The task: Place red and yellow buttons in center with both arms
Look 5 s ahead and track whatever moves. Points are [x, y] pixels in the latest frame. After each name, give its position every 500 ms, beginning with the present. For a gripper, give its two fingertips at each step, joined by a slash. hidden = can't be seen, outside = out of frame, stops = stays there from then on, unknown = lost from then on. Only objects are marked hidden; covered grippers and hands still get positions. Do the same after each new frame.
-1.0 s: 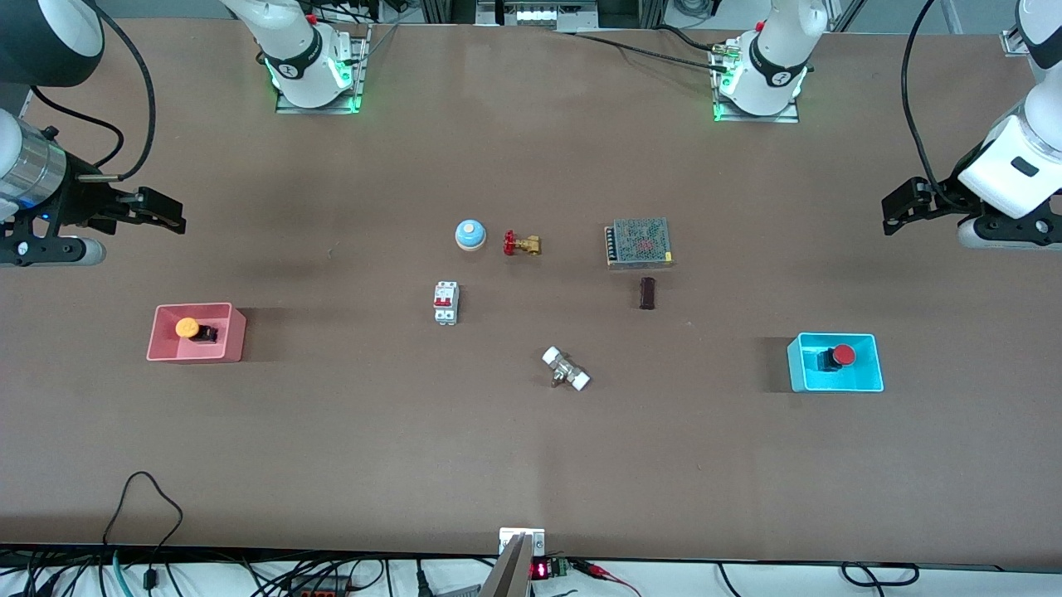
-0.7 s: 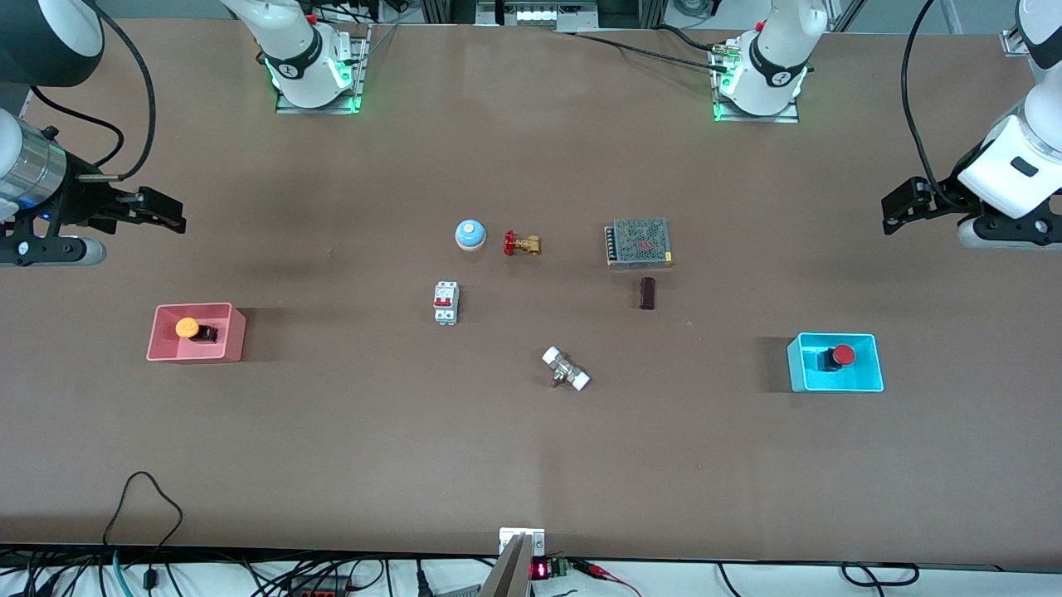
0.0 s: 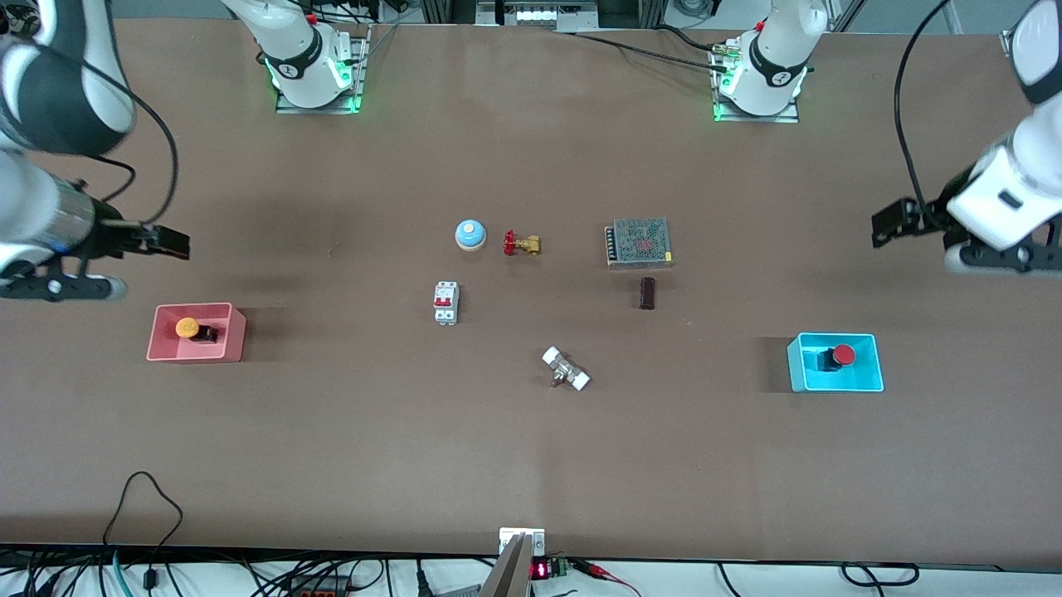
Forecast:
yellow push button: [196, 330] [196, 330] [196, 330] [196, 330] [196, 330] [196, 330] [196, 330] [190, 328] [211, 320] [265, 310] [317, 301]
red push button: [838, 357] [838, 357] [838, 357] hidden hidden hidden hidden hidden hidden hidden [640, 343]
robot's left gripper: [876, 242]/[941, 245] [855, 315]/[911, 315] [826, 361]/[874, 360] [812, 363]/[857, 363] [814, 361]/[836, 361] [839, 362]/[857, 363] [802, 335]/[822, 337] [645, 340]/[662, 340] [627, 346]/[646, 346] [620, 345]/[665, 344] [703, 316]/[760, 315]
robot's right gripper: [124, 253]/[184, 254] [146, 297]/[200, 299] [141, 325]/[192, 325] [160, 331]/[207, 330] [170, 334]/[216, 333] [175, 333]/[220, 331] [187, 334]/[213, 333] [189, 335]/[210, 332] [162, 309]/[184, 306] [237, 282]/[260, 282] [311, 306]/[331, 307]

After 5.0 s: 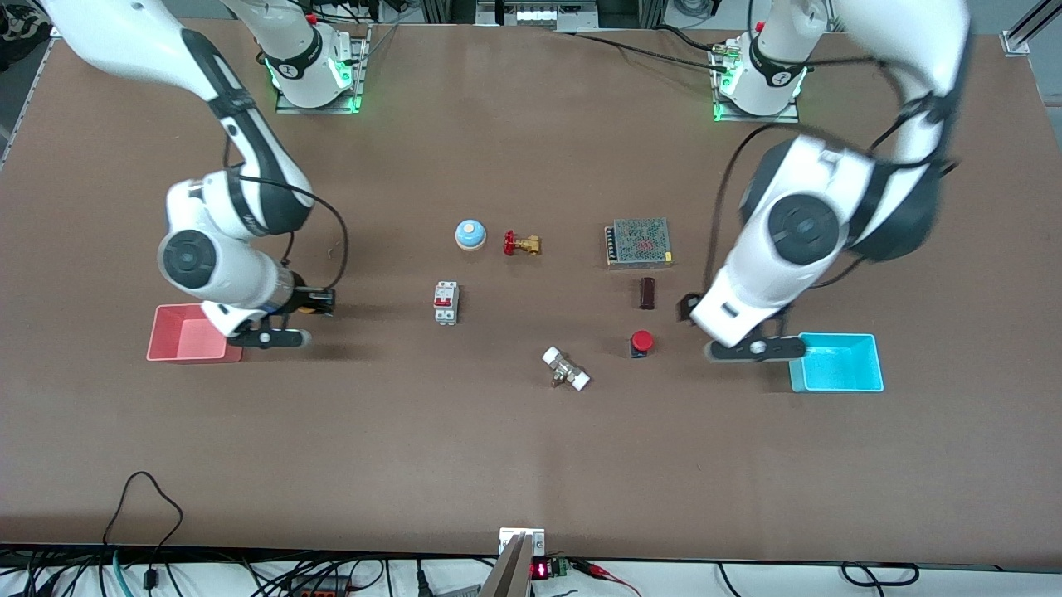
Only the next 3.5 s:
yellow push button: [315, 300] [337, 305] stops
robot's left gripper: [694, 319]/[749, 317] [832, 270]/[901, 281] [834, 235]/[898, 243] [856, 227]/[922, 233] [865, 226]/[934, 231] stops
robot's right gripper: [306, 305]/[326, 306] [327, 310]/[347, 310] [331, 309]/[351, 309] [330, 309]/[354, 309] [305, 321]/[350, 322] [200, 306]/[254, 312] [80, 238]/[140, 252] [78, 232]/[138, 246]

